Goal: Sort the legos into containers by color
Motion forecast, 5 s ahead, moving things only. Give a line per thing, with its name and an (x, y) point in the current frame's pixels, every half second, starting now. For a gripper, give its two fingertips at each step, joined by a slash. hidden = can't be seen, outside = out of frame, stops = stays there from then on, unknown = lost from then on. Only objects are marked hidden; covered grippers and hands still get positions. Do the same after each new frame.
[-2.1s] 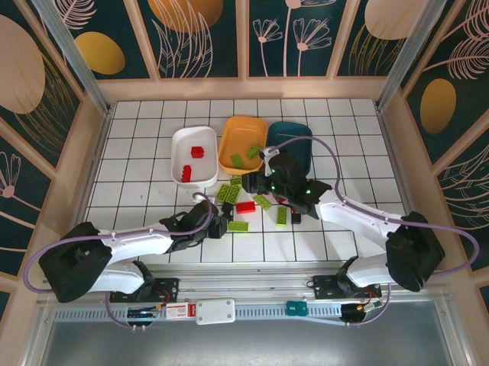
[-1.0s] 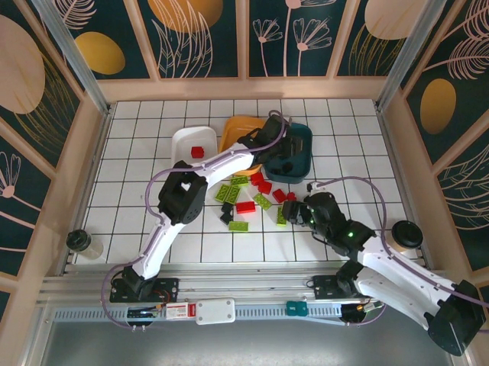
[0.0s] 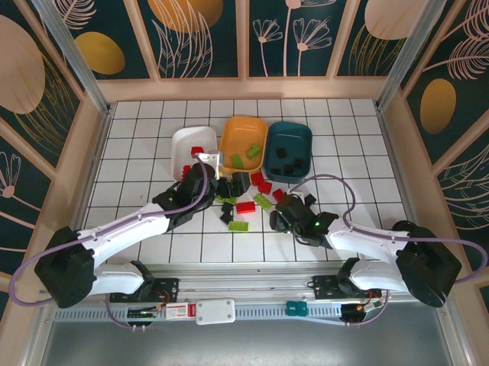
green lego brick: hidden hidden hidden (258, 177) hidden hidden (242, 152) (242, 152) hidden hidden hidden
robot's left gripper: (223, 174)/(247, 175) (209, 180)/(234, 180) (201, 185)/(226, 184) (193, 198)/(218, 195) (192, 203)/(216, 199) (210, 211)/(231, 212) (215, 213)/(234, 216) (221, 214)/(230, 215) (231, 198)/(239, 200) (276, 150)/(282, 150) (283, 147)/(299, 149)
robot's right gripper: (275, 217)/(289, 218) (273, 216)/(285, 216) (271, 210)/(279, 209) (249, 161)/(256, 160) (236, 148)/(245, 147) (239, 151)/(255, 150) (250, 162)/(267, 161) (252, 161)/(268, 160) (264, 167)/(281, 166) (289, 181)/(306, 183) (292, 196)/(309, 199)

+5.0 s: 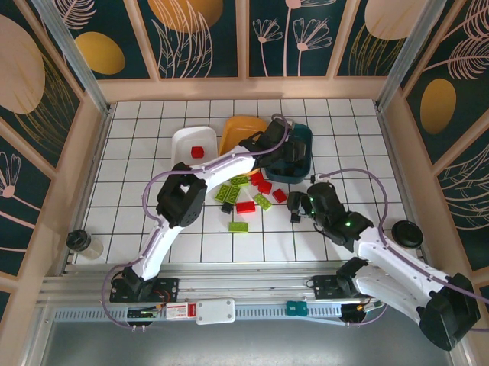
black lego brick: (296, 217) hidden hidden hidden hidden hidden (274, 155) stops
robot's left gripper: (283, 147)/(299, 148) (253, 155)/(277, 157) (218, 193)/(242, 194) (209, 196)/(233, 195) (206, 197)/(230, 196) (201, 202)/(225, 202) (215, 214)/(239, 219) (227, 220)/(252, 228) (228, 221)/(245, 226) stops
robot's right gripper: (292, 196)/(309, 199) (288, 218)/(305, 221) (290, 218)/(304, 220) (288, 216)/(295, 217) (271, 162)/(278, 162) (271, 144)/(286, 147) (272, 153)/(289, 155) (281, 167)/(297, 170) stops

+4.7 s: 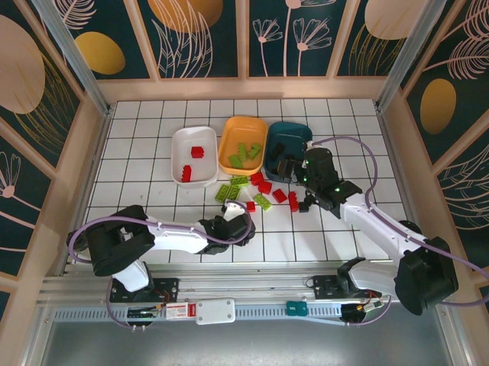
long red lego brick: (293, 201) (293, 201) (293, 201) (293, 201) (293, 201) (293, 201) (283, 196) (261, 184) (238, 171) (212, 167) (199, 168)
robot's left gripper: (226, 223)/(245, 228) (226, 224)/(242, 229) (230, 174)/(246, 176) (240, 145)/(259, 145) (237, 143)/(262, 142) (222, 184)/(246, 184) (219, 190)/(243, 190) (210, 194)/(234, 193) (184, 200)/(209, 194) (173, 208)/(197, 199) (179, 206)/(203, 199)
robot's right gripper: (283, 165)/(300, 168) (283, 166)/(300, 169) (284, 170)/(301, 173) (287, 184)/(303, 187) (285, 196)/(301, 198) (289, 210)/(302, 212) (289, 209)/(299, 210) (289, 205)/(295, 205) (251, 189)/(257, 188) (197, 160)/(202, 158) (209, 162)/(224, 158)

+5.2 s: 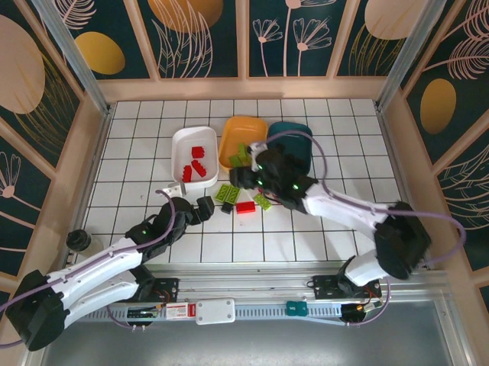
robot's left gripper: (184, 205)/(208, 199) (192, 206)/(216, 202) stops
robot's right gripper: (232, 172)/(247, 168) (299, 197)/(315, 202) (296, 201)/(312, 206) (296, 197)/(306, 200) (289, 191)/(295, 192) (280, 154)/(288, 155) (289, 155)/(305, 159) (305, 195)/(322, 201) (308, 193)/(322, 198) (310, 188)/(324, 193) (314, 181)/(324, 185)

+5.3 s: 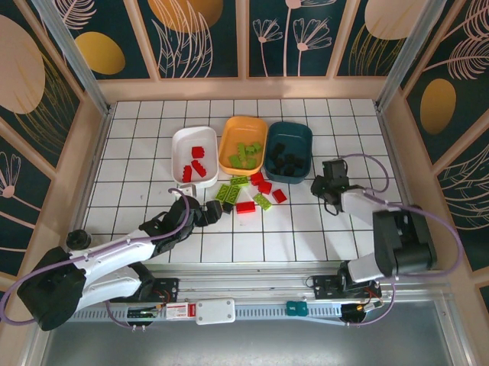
black lego brick: (227, 207) (227, 207) hidden hidden hidden hidden hidden (303, 159) stops
short red lego brick: (279, 196) (279, 196) (279, 196) (279, 196) (279, 196) (279, 196) (279, 196) (279, 196) hidden (246, 173) hidden
robot's left gripper: (193, 209)/(217, 205) (194, 202)/(218, 198) (211, 208)/(230, 210) (218, 206)/(232, 209) (228, 206)/(235, 207) (276, 152)/(283, 153) (277, 147)/(296, 149) (248, 162)/(273, 166) (204, 197)/(228, 197) (182, 207)/(207, 202) (174, 216)/(197, 209)
robot's right gripper: (317, 185)/(323, 188) (300, 152)/(306, 154) (287, 151)/(302, 155) (290, 152)/(306, 156) (294, 165)/(310, 169) (293, 194)/(308, 198) (287, 203)/(303, 205) (277, 197)/(294, 197) (274, 198)/(286, 197) (268, 192)/(275, 191) (204, 158)/(210, 156)

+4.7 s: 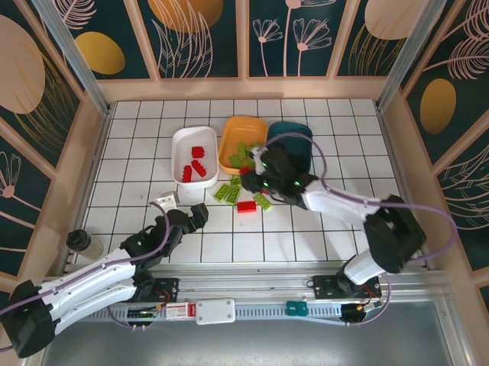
short red lego brick: (246, 173) hidden hidden (209, 159) (209, 159) (209, 159) (209, 159) (209, 159) (209, 159) hidden hidden
green lego brick: (222, 192) (222, 192) (222, 192) (222, 192) hidden hidden hidden hidden hidden hidden (244, 161)
robot's left gripper: (177, 212)/(201, 205) (173, 220)/(196, 212) (189, 216)/(212, 213) (212, 199)/(231, 200) (210, 190)/(224, 191) (207, 194)/(218, 194) (203, 213)/(223, 214) (208, 216)/(223, 219) (219, 211)/(224, 212) (241, 150)/(246, 150) (237, 141)/(256, 141)
robot's right gripper: (243, 178)/(250, 176) (195, 157)/(206, 154) (214, 165)/(229, 161) (263, 178)/(279, 178) (268, 179)/(284, 179) (270, 176)/(286, 176) (271, 179)/(286, 178) (272, 178)/(287, 178) (274, 180)/(290, 181) (277, 187)/(292, 188) (275, 197)/(290, 197)

